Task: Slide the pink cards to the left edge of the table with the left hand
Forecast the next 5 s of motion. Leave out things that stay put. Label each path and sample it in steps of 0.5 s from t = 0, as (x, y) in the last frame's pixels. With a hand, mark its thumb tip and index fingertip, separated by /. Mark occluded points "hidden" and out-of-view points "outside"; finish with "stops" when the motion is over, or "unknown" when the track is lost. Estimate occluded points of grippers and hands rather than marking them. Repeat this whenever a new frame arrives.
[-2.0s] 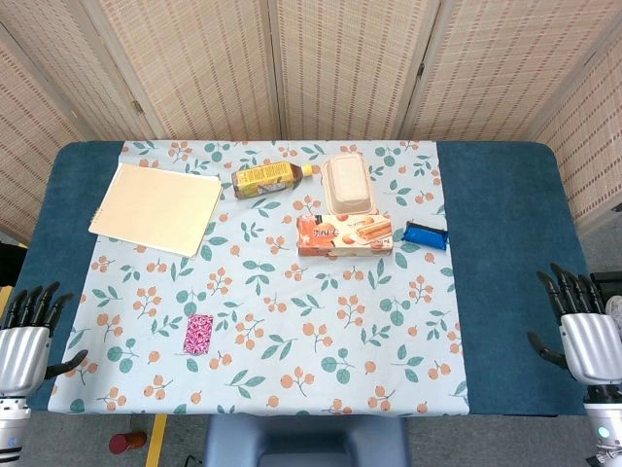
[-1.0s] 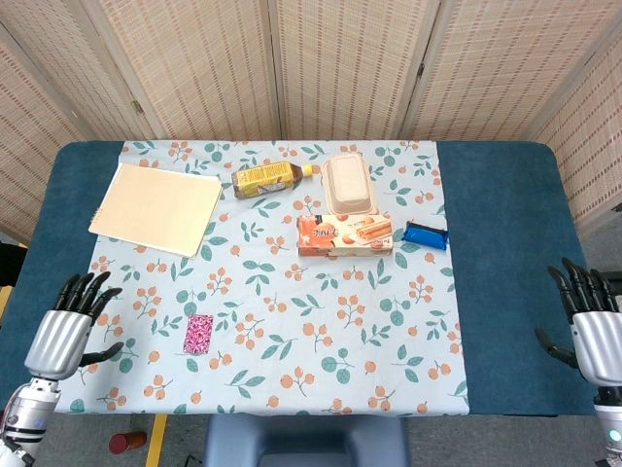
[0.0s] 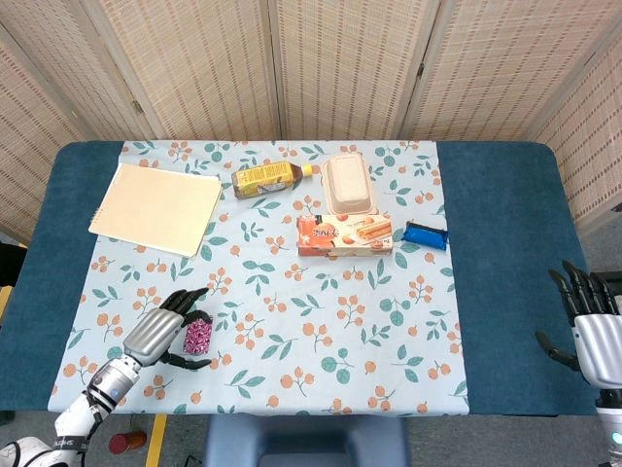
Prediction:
pink patterned card: (198, 334) (198, 334) (196, 334) (191, 334) (164, 333) (157, 333) (157, 333) (155, 332) stops
pink patterned card: (198, 334) (198, 334) (197, 334) (194, 334) (180, 333) (177, 333) (177, 333) (172, 333) stops
left robot hand: (210, 362)/(211, 321) (212, 366)/(211, 327) (208, 368)/(205, 332) (200, 367)/(196, 332) (175, 364)/(168, 331) (175, 359)/(167, 326) (193, 364)/(187, 331) (186, 362)/(178, 330) (180, 361)/(172, 329) (168, 358)/(160, 328) (153, 352)/(141, 323)

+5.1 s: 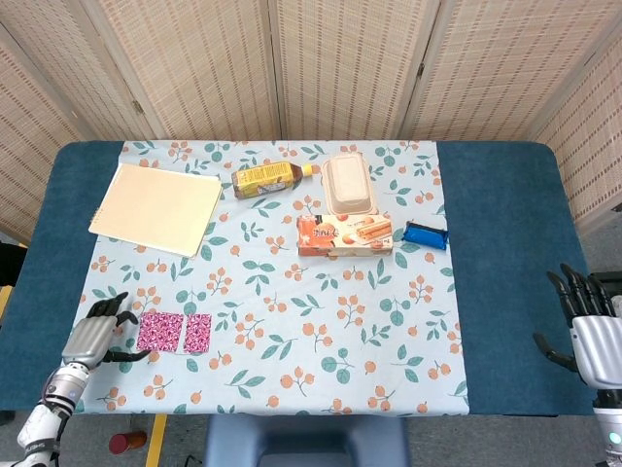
pink patterned card: (152, 332) (152, 332) (145, 332) (131, 333) stops
pink patterned card: (197, 334) (197, 334) (197, 334) (197, 334) (197, 334) (197, 334) (197, 334) (198, 335) (199, 335) (179, 331) (146, 327)
left robot hand: (150, 351)/(137, 322) (180, 361)/(171, 329) (171, 360)/(161, 329) (159, 357)/(148, 328) (163, 354)/(157, 319) (177, 356)/(183, 314) (191, 357)/(200, 313) (194, 357)/(202, 315) (194, 356)/(202, 315) (176, 352)/(180, 312) (146, 347)/(144, 309)
right robot hand: (534, 335)/(548, 272) (540, 336)/(555, 273) (538, 335)/(552, 273) (536, 335)/(550, 273) (537, 336)/(552, 274) (541, 336)/(557, 274) (544, 336)/(560, 274) (548, 338)/(565, 275) (550, 338)/(568, 276) (551, 336)/(568, 274) (551, 333)/(568, 270)

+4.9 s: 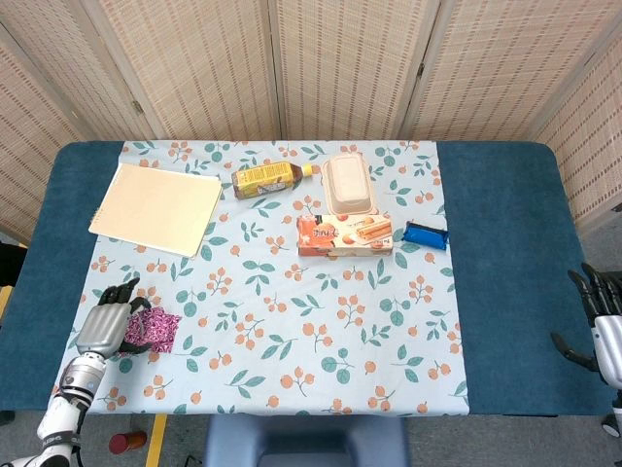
pink patterned card: (164, 333) (164, 333) (164, 333) (164, 333) (164, 333) (164, 333) (164, 333) (164, 333) (164, 333) (163, 333) (145, 327)
pink patterned card: (152, 326) (125, 333) (130, 334) (129, 335) (129, 335) (129, 336) hidden hidden hidden hidden (129, 336)
left robot hand: (151, 345)/(150, 307) (128, 352)/(120, 315) (131, 353)/(125, 317) (131, 354)/(124, 317) (129, 358)/(124, 315) (133, 357)/(129, 309) (154, 357)/(161, 309) (161, 355)/(170, 311) (162, 354)/(170, 312) (161, 352)/(167, 312) (147, 346)/(146, 308)

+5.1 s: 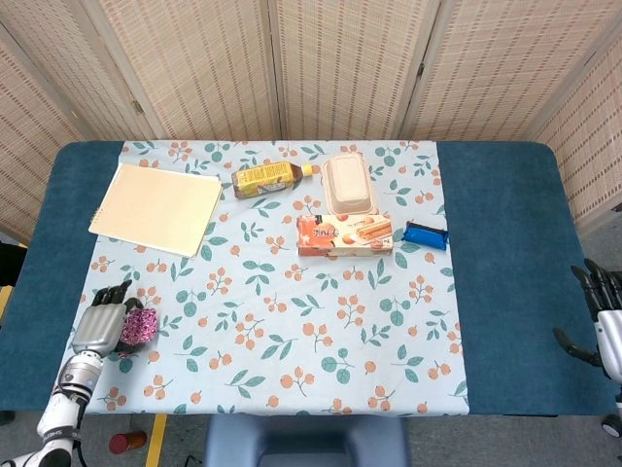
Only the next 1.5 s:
pink patterned card: (141, 326) (123, 334) stops
left robot hand: (144, 344)/(142, 307) (129, 352)/(120, 317) (132, 353)/(124, 317) (134, 353)/(126, 316)

